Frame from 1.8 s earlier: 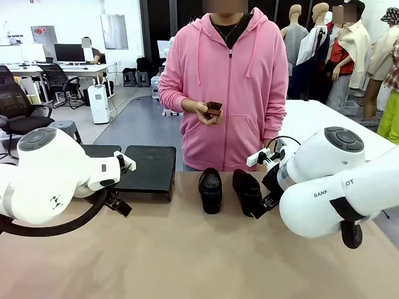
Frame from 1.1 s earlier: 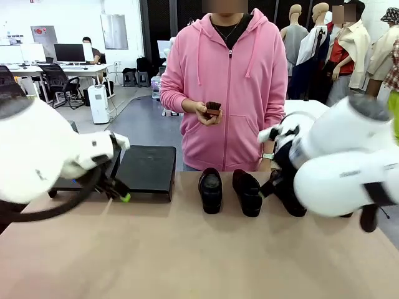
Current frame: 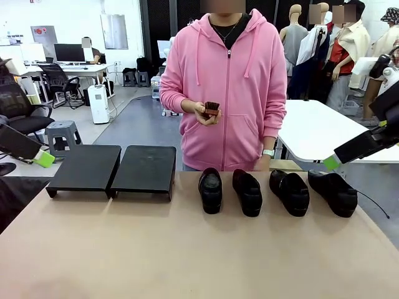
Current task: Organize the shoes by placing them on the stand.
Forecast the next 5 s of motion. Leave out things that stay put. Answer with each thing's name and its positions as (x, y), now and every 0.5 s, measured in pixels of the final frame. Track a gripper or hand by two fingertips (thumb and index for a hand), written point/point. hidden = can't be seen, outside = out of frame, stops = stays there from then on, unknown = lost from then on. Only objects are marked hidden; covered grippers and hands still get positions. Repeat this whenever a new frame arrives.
black leather loafer: (211, 191) (211, 191) (211, 191) (210, 172) (208, 153) (208, 137) (209, 133) (215, 132) (219, 130) (216, 129) (214, 129)
black dress shoe: (290, 192) (290, 192) (290, 192) (290, 192) (290, 192) (290, 192) (290, 192) (290, 192) (290, 192) (290, 191) (310, 184)
wooden shoe brush: (211, 109) (207, 110) (201, 110) (195, 111) (189, 112) (187, 112) (201, 113) (207, 114) (210, 114) (206, 113) (200, 109)
hand on the left: (204, 110)/(220, 111) (201, 110)/(216, 111) (195, 111)/(210, 111) (188, 112)/(204, 112) (182, 113)/(198, 112) (181, 114)/(196, 112) (197, 113)/(209, 109) (204, 113)/(216, 109) (208, 112)/(221, 108) (203, 111)/(215, 107) (197, 106)/(207, 105)
hand on the right: (254, 169)/(261, 177) (225, 149)/(222, 161) (215, 178)/(227, 199) (216, 160)/(224, 181) (216, 141)/(222, 163) (217, 126)/(220, 148) (217, 122)/(222, 146) (224, 121)/(227, 146) (228, 118)/(231, 143) (226, 118)/(229, 141) (223, 118)/(226, 142)
robot's left gripper: (68, 163)/(41, 154) (68, 163)/(41, 154) (52, 163)/(25, 153) (69, 164)/(42, 155) stops
robot's right gripper: (331, 160)/(304, 169) (331, 160)/(304, 169) (356, 156)/(327, 163) (356, 148)/(326, 147) (348, 145)/(318, 142) (331, 163)/(305, 160) (316, 177)/(293, 172) (315, 186)/(292, 180) (308, 191)/(293, 188) (303, 194)/(301, 194) (319, 173)/(318, 172)

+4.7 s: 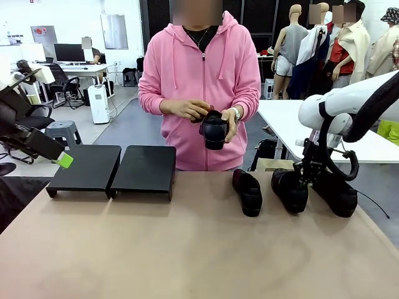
black leather loafer: (214, 130) (214, 130) (214, 131) (213, 155) (211, 183) (210, 190) stops
black dress shoe: (291, 190) (329, 182) (375, 175) (373, 179) (367, 183) (327, 186) (279, 189) (201, 217) (166, 239) (176, 248) (176, 249)
wooden shoe brush: (202, 113) (199, 106) (196, 101) (201, 103) (206, 105) (213, 106) (220, 106) (213, 105) (203, 103) (206, 105) (209, 105)
hand on the left: (199, 110)/(210, 107) (196, 103)/(205, 104) (193, 95)/(199, 103) (198, 97)/(203, 106) (203, 99)/(208, 108) (211, 99)/(215, 109) (218, 99)/(223, 109) (211, 98)/(217, 108) (202, 98)/(207, 107) (204, 99)/(209, 108) (208, 100)/(212, 109)
hand on the right: (223, 118)/(226, 141) (223, 119)/(226, 142) (223, 120)/(226, 143) (221, 145)/(225, 167) (219, 176)/(223, 196) (219, 164)/(218, 178) (219, 141)/(212, 148) outside outside outside (261, 185)/(266, 197)
robot's right gripper: (303, 190)/(302, 190) (350, 170)/(349, 170) outside (388, 178)/(386, 178) (374, 179)/(372, 179) outside (285, 195)/(284, 195) (190, 225)/(189, 225) (179, 242)/(178, 242) (188, 242)/(177, 241) (202, 220)/(175, 214)

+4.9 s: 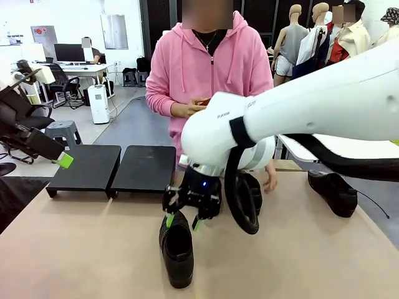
black leather loafer: (247, 192) (247, 176) (246, 152) hidden (228, 117) (229, 117) (234, 118) (243, 122) (250, 124) (247, 122) (245, 121)
wooden shoe brush: (208, 105) (213, 106) hidden hidden (201, 102) (204, 101) (213, 102) (232, 107) (236, 106) (236, 104) (235, 103)
hand on the left: (206, 100)/(211, 108) (211, 100)/(216, 109) outside (202, 97)/(208, 105) (201, 96)/(206, 104) (203, 94)/(209, 102) (212, 95)/(219, 98) (229, 103)/(242, 102) (233, 103)/(246, 102) (233, 101)/(245, 99) (232, 99)/(244, 97)
hand on the right: (264, 184)/(267, 192) (254, 186)/(263, 206) outside outside (237, 104)/(241, 131) (238, 103)/(243, 131) (243, 103)/(248, 131) (251, 107)/(257, 135) (258, 111)/(266, 138) (255, 108)/(261, 136) (254, 107)/(259, 134)
robot's left gripper: (68, 163)/(40, 153) (68, 163)/(40, 153) (68, 163)/(40, 153) (68, 163)/(40, 153) (68, 163)/(40, 153) (68, 163)/(40, 153) (68, 163)/(40, 153) (71, 162)/(43, 152) (181, 179)/(149, 170) (218, 182)/(184, 182) (219, 187)/(185, 187)
robot's right gripper: (194, 227)/(170, 222) (235, 205)/(202, 201) (199, 237)/(165, 246) (298, 199)/(264, 196) outside/(394, 175) stops

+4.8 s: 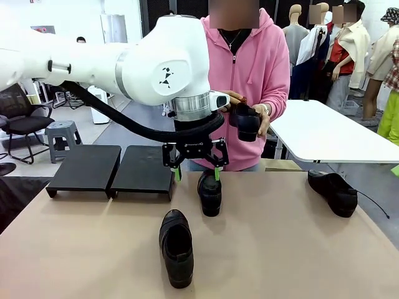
black leather loafer: (246, 121) (244, 119) (244, 118) (244, 116) (243, 116) (243, 116) (243, 115) (244, 114) stops
black dress shoe: (176, 249) (176, 249) (176, 249) (176, 249) (176, 249) (176, 249) (159, 242) (123, 234) (86, 229) (87, 206) (98, 169)
hand on the right: (254, 107)/(259, 135) (254, 106)/(258, 133) (254, 104)/(257, 131) (255, 103)/(257, 130) (254, 102)/(256, 129) (253, 102)/(256, 129) (254, 101)/(256, 128) (256, 101)/(258, 128) stops
robot's left gripper: (218, 179)/(183, 179) (216, 216)/(181, 218) (210, 236)/(176, 241) (210, 244)/(179, 248) (205, 246)/(185, 249) (193, 248)/(190, 248) (188, 245)/(187, 245) (131, 231)/(130, 231) (108, 232)/(106, 232) (91, 208)/(90, 208) (116, 158)/(115, 158)

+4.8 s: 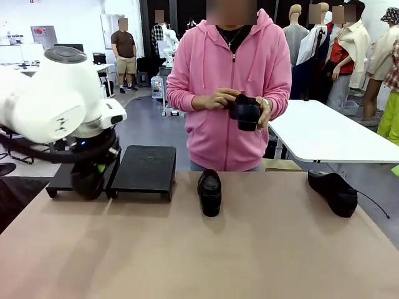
black dress shoe: (91, 171) (108, 167) (124, 164) (130, 163) stops
robot's left gripper: (103, 167)/(102, 167) (125, 155)/(124, 155) (134, 161)/(132, 161) (144, 156)/(131, 154) (158, 162)/(132, 160) (108, 157)/(85, 168) (25, 172)/(16, 197) (33, 169)/(22, 193) (30, 170)/(18, 193) stops
robot's right gripper: outside/(396, 175) outside/(396, 175) outside/(396, 175) outside/(396, 175) outside/(396, 175) outside/(396, 175) outside/(397, 175) outside/(397, 175) outside/(397, 175) outside/(397, 175) (366, 170)/(336, 160)

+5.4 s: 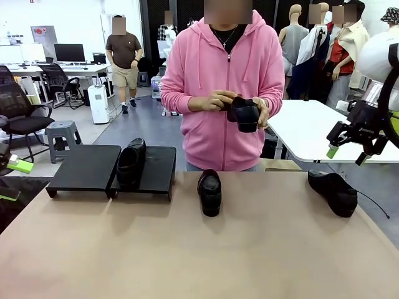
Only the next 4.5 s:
black leather loafer: (244, 114) (245, 114) (247, 115) (247, 115) (248, 115) (247, 116) (243, 117) (239, 117) (238, 130) (241, 165)
black dress shoe: (334, 192) (334, 192) (334, 192) (334, 192) (334, 192) (334, 192) (346, 183) (376, 170) (378, 170) (344, 163)
wooden shoe brush: (231, 103) (234, 102) (233, 103) (232, 104) (231, 104) (230, 104) (218, 99) (207, 96) (211, 98) (216, 99)
hand on the left: (227, 97)/(238, 95) (230, 97)/(242, 96) (229, 98)/(241, 96) (228, 98)/(240, 97) (226, 98)/(237, 97) (226, 98)/(237, 97) (215, 94)/(225, 96) (203, 92)/(213, 98) (207, 93)/(218, 100) (213, 94)/(223, 101)
hand on the right: (254, 100)/(259, 125) (256, 100)/(261, 125) (257, 100)/(263, 125) (258, 100)/(264, 125) (258, 100)/(265, 126) (258, 101)/(263, 127) (252, 103)/(259, 128) (248, 103)/(255, 128) (247, 118)/(254, 142) (250, 158)/(257, 178)
robot's right gripper: (358, 165)/(330, 157) (341, 168)/(318, 162) (338, 178)/(316, 172) (337, 188)/(313, 182) (335, 189)/(320, 186) (330, 188)/(328, 188) (335, 182)/(334, 182) (389, 149)/(388, 149) outside (349, 150)/(349, 150)

